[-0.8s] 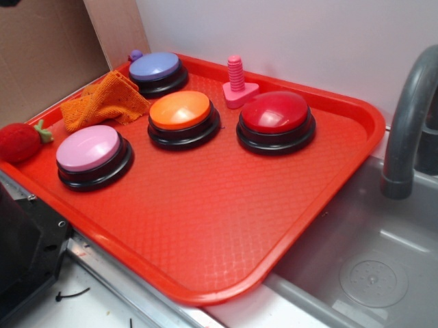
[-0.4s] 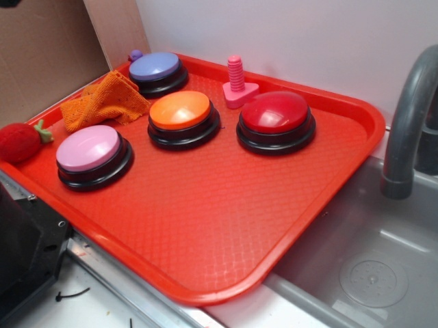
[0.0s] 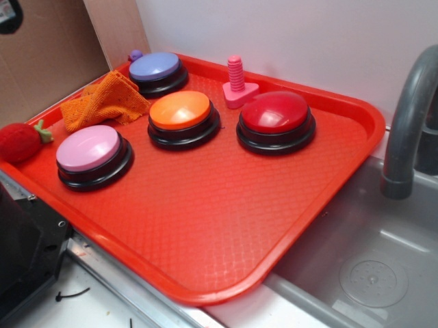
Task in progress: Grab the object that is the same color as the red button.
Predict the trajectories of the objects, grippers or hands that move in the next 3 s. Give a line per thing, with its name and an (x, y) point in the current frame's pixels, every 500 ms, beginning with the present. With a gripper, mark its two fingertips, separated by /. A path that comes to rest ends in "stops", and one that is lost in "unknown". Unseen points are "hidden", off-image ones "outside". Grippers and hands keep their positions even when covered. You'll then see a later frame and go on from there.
red plush strawberry: (21, 142) (21, 142) (21, 142) (21, 142) (21, 141) (22, 138) (32, 111)
robot's right gripper: outside/(14, 24) outside outside/(13, 107) outside/(20, 139) (4, 138)/(27, 157) (9, 141)/(25, 153) (21, 121)/(40, 128)

